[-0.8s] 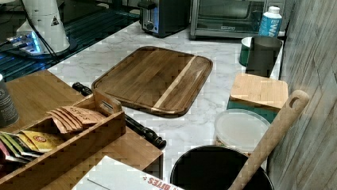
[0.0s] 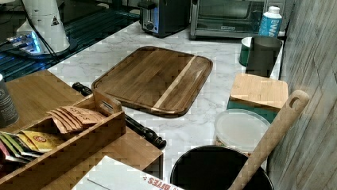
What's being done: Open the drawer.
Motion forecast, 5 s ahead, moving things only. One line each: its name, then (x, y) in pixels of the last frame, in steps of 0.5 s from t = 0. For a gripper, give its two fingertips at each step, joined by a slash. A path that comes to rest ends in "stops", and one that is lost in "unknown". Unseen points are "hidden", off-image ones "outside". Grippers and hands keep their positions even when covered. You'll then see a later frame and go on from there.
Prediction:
wooden drawer with black handle: (73, 149) (73, 149) (73, 149) (73, 149) (73, 149) (73, 149) (73, 149) (73, 149) (73, 149) (74, 148) (85, 142)
black robot gripper: outside outside (145, 78)/(173, 68) (123, 84)/(158, 74) (120, 89)/(153, 80) (123, 93)/(154, 85) (117, 98)/(150, 93) (100, 105)/(141, 106) (99, 110)/(143, 113) (103, 115)/(144, 112) (115, 111)/(153, 105)

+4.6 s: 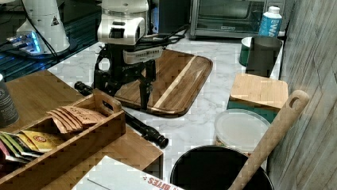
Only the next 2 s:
wooden drawer with black handle: (75, 147) (87, 140) (99, 133) (114, 123) (130, 113)
black robot gripper: (104, 115)/(144, 111) (118, 109)/(155, 104) (131, 103)/(165, 97) (145, 95)/(177, 89) (158, 86)/(189, 81)

